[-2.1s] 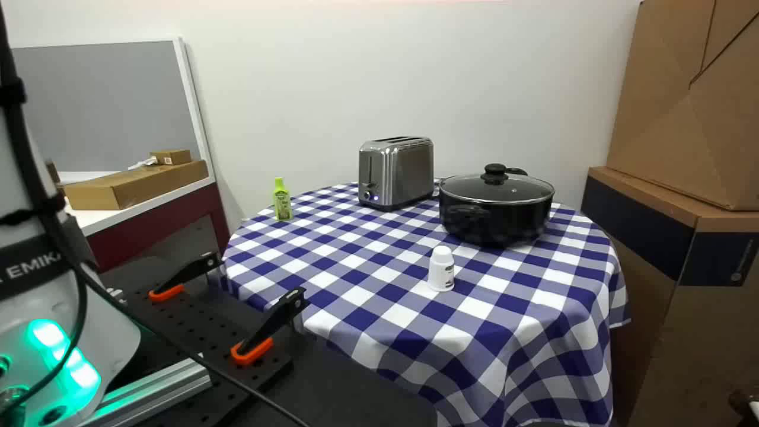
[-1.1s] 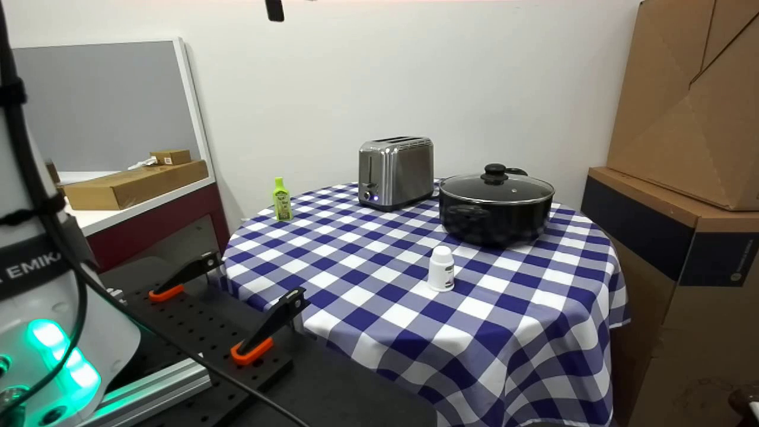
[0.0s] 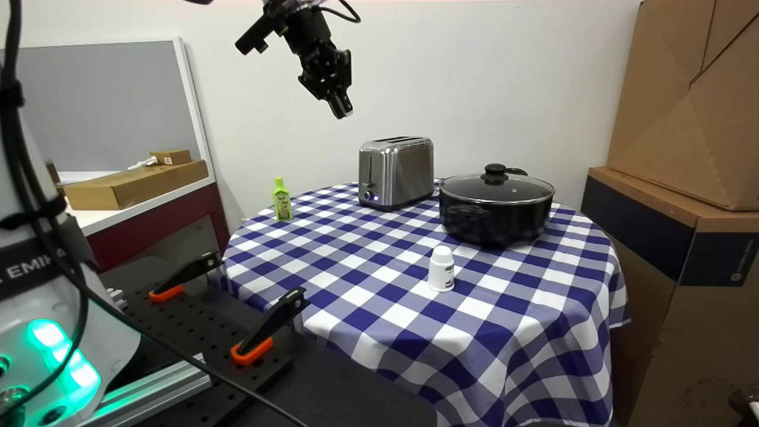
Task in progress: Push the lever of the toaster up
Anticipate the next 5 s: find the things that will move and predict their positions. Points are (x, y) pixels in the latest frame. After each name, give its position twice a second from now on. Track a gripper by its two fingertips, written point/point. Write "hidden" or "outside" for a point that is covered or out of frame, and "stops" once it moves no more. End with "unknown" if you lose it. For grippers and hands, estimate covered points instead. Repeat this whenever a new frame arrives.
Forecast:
gripper: (351, 114)/(343, 117) (369, 148)/(369, 148) (377, 169)/(377, 169) (378, 171)/(378, 171) (370, 183)/(370, 183) (370, 194)/(370, 194) (372, 203)/(372, 203) (376, 203)/(376, 203) (372, 207)/(372, 207) stops

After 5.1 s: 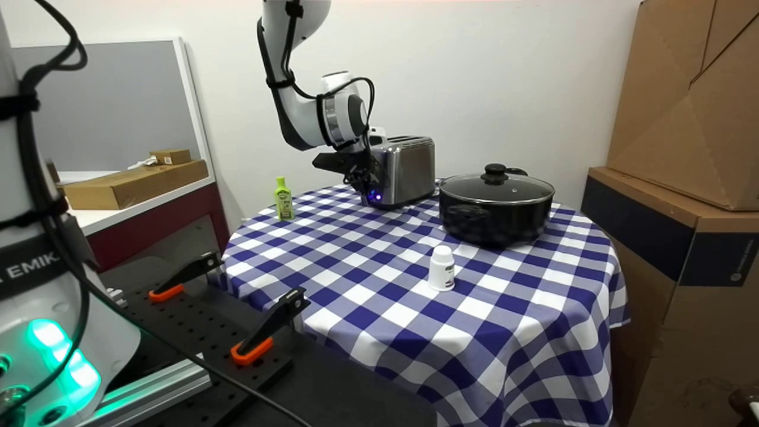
gripper: (370, 204)/(369, 204) (370, 200)/(370, 200) (375, 201)/(375, 201) (374, 202)/(373, 202) (379, 197)/(379, 197) (378, 198)/(378, 198) (371, 205)/(371, 205) (366, 203)/(366, 203) (356, 176)/(356, 176) (335, 155)/(335, 155) (341, 144)/(340, 144)

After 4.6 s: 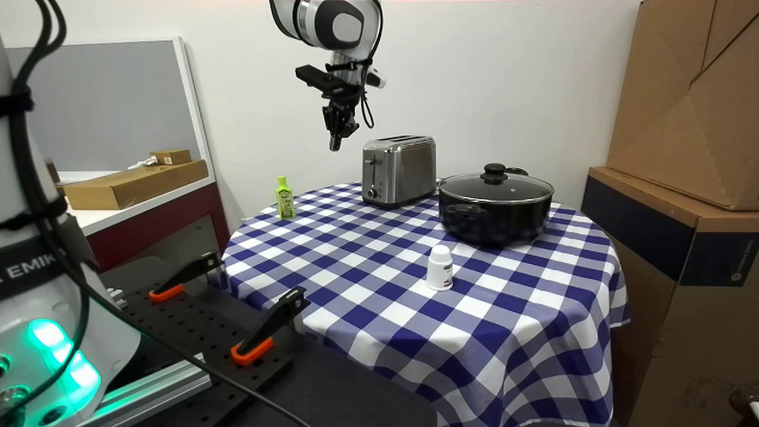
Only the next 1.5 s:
gripper: (335, 152)/(335, 152) (340, 142)/(340, 142) (351, 126)/(350, 126) (367, 113)/(360, 114)

